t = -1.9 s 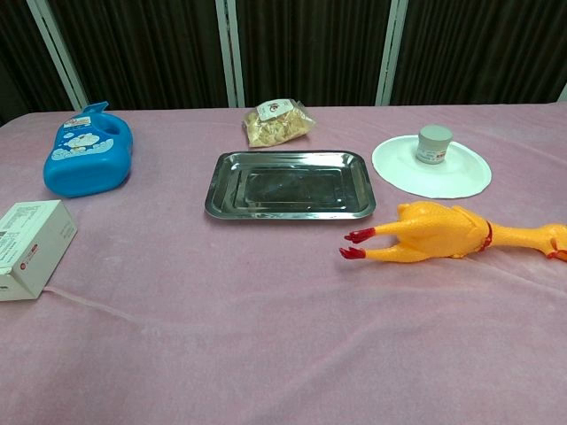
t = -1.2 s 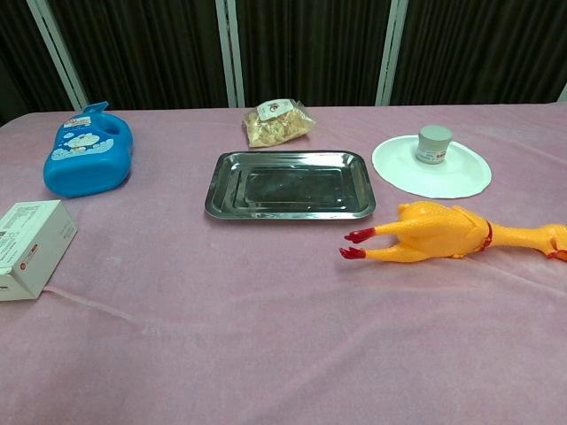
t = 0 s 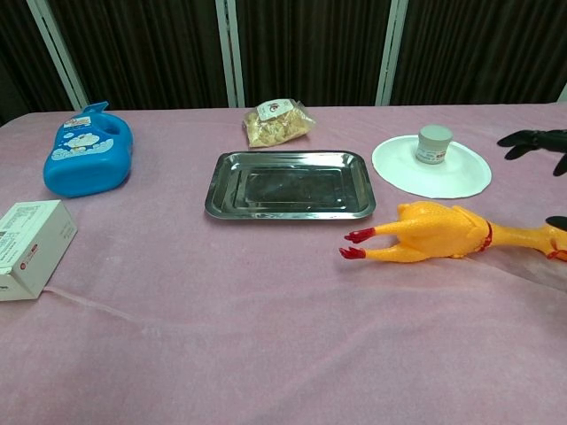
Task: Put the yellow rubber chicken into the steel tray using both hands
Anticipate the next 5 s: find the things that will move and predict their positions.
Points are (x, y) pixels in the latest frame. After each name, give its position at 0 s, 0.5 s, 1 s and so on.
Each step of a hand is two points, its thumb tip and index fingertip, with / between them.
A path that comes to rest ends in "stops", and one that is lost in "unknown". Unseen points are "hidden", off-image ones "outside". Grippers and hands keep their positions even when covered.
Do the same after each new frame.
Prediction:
yellow rubber chicken: (459, 234) (459, 234) (458, 233) (456, 231) (447, 223) (435, 200) (397, 165) (353, 154) (348, 141) (351, 136) (353, 132)
left robot hand: outside outside outside outside outside outside (104, 152)/(144, 36) (268, 170)/(296, 66) (293, 170)/(315, 85) (294, 143)/(307, 81) (291, 152)/(309, 64)
right robot hand: (545, 220)/(497, 143) (525, 242)/(481, 182) (524, 258)/(488, 214) (510, 254)/(497, 228) (507, 244)/(498, 221) (508, 218)/(498, 192) (462, 187)/(452, 158) (415, 177)/(408, 148) (410, 166)/(402, 136) (412, 164)/(405, 132) (413, 160)/(406, 128)

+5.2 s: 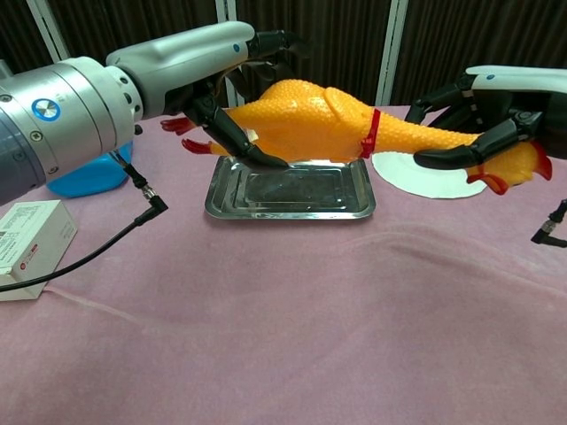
yellow rubber chicken: (353, 130) (353, 126) (354, 124) (354, 128) (354, 126) (354, 136) (369, 139) (354, 131) (321, 147) (307, 155) (307, 172)
left robot hand: (289, 166)/(312, 53) (303, 135)/(306, 77) (305, 132)/(306, 74) (303, 154)/(319, 73) (308, 133)/(318, 69) (298, 140)/(307, 67) (280, 138)/(302, 13) (203, 118)/(179, 1) (121, 128)/(120, 8) (100, 153)/(120, 33) (92, 155)/(110, 39)
right robot hand: (414, 158)/(407, 127) (412, 156)/(404, 122) (413, 160)/(406, 124) (412, 165)/(407, 128) (401, 161)/(404, 123) (406, 168)/(406, 133) (419, 167)/(419, 135) (394, 156)/(397, 128) (358, 165)/(359, 142) (340, 173)/(339, 144) (340, 186)/(330, 132)

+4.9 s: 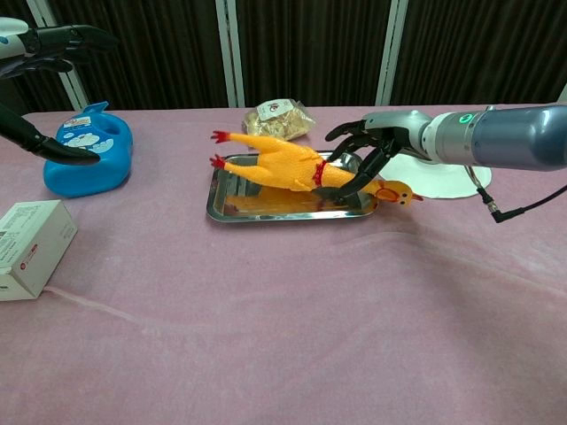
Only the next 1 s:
left robot hand: (100, 159)/(120, 43) (58, 139)/(72, 19) outside
right robot hand: (335, 196)/(325, 139) (361, 150)/(349, 103) (516, 115)/(498, 75)

